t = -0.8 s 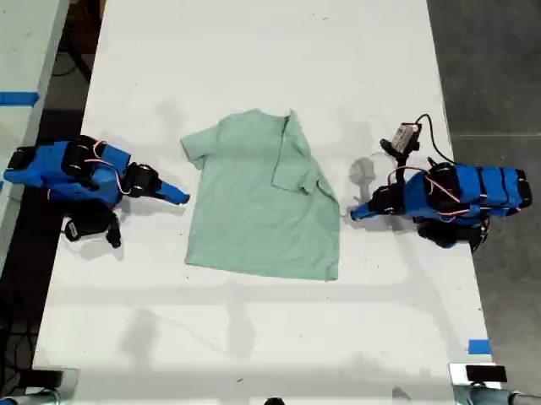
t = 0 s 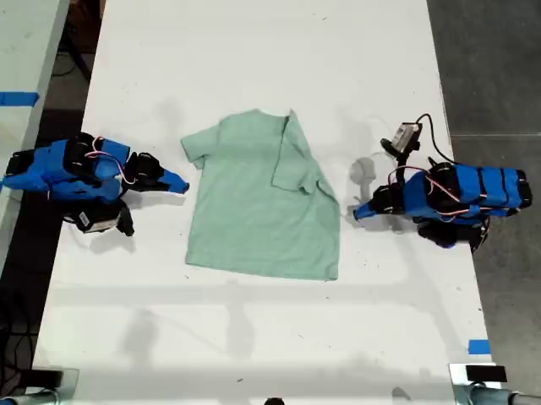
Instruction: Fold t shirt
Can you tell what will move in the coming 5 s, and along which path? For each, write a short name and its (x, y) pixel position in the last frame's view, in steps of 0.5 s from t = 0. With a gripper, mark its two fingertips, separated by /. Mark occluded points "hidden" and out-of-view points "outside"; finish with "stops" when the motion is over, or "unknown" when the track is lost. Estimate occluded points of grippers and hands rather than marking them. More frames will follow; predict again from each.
robot's left gripper: (188, 191)/(188, 191) (189, 135)/(202, 134) (192, 132)/(199, 131) (232, 127)/(233, 126) (235, 115)/(236, 115) (202, 182)/(202, 182) (185, 195)/(185, 195) (188, 194)/(188, 194) stops

